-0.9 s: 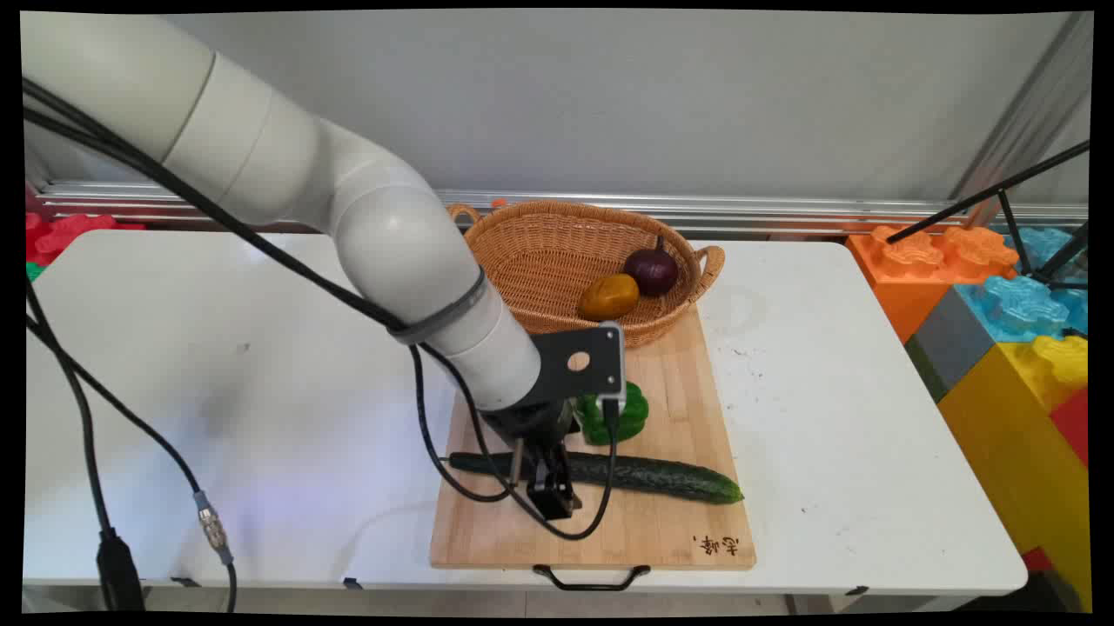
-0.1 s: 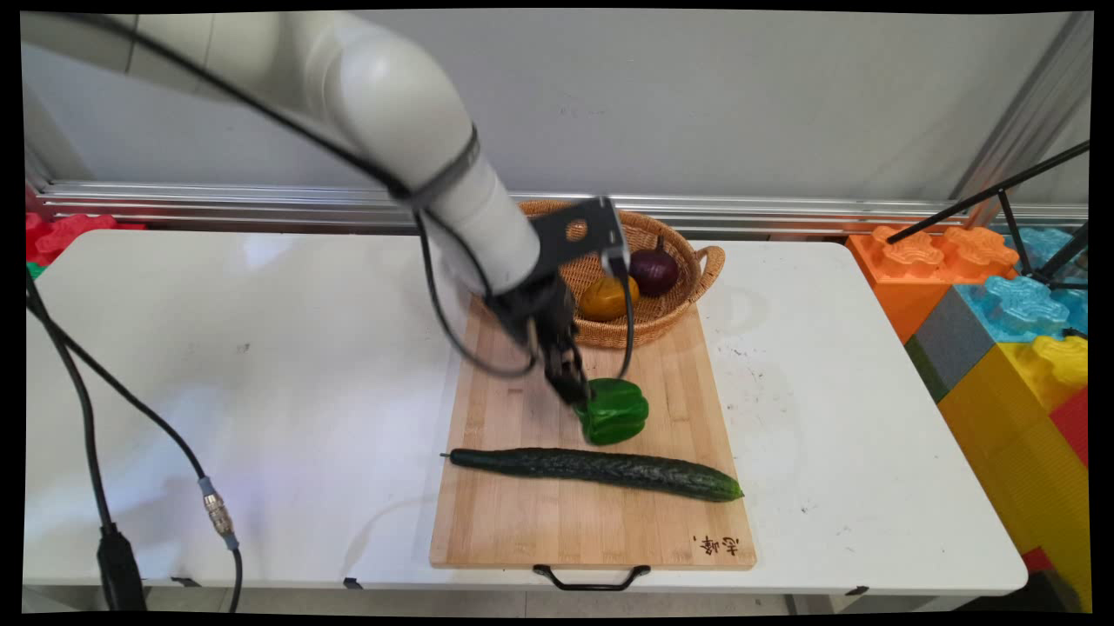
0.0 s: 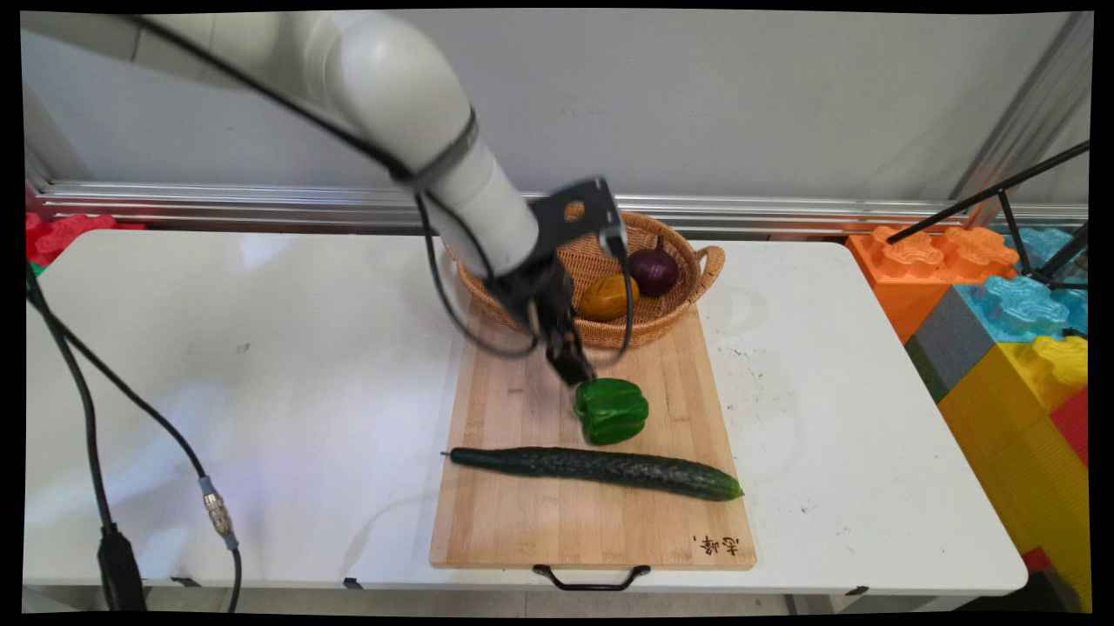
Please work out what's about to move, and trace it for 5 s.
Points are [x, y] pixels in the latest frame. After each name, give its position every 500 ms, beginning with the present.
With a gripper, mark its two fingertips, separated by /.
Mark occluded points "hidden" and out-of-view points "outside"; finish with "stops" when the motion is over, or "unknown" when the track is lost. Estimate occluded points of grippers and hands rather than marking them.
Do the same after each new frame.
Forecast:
yellow-orange potato: [607, 297] [607, 297] [607, 297] [607, 297] [607, 297] [607, 296] [610, 259] [588, 249] [547, 273] [512, 327] [512, 358]
black robot gripper: [580, 386]/[588, 372] [589, 295]/[590, 281] [616, 294]/[614, 275] [632, 304]/[621, 280] [633, 309]/[620, 283] [629, 303]/[618, 283] [633, 266]/[621, 247] [613, 260]/[601, 238] [574, 284]/[562, 260] [537, 342]/[526, 316] [534, 370]/[524, 346]

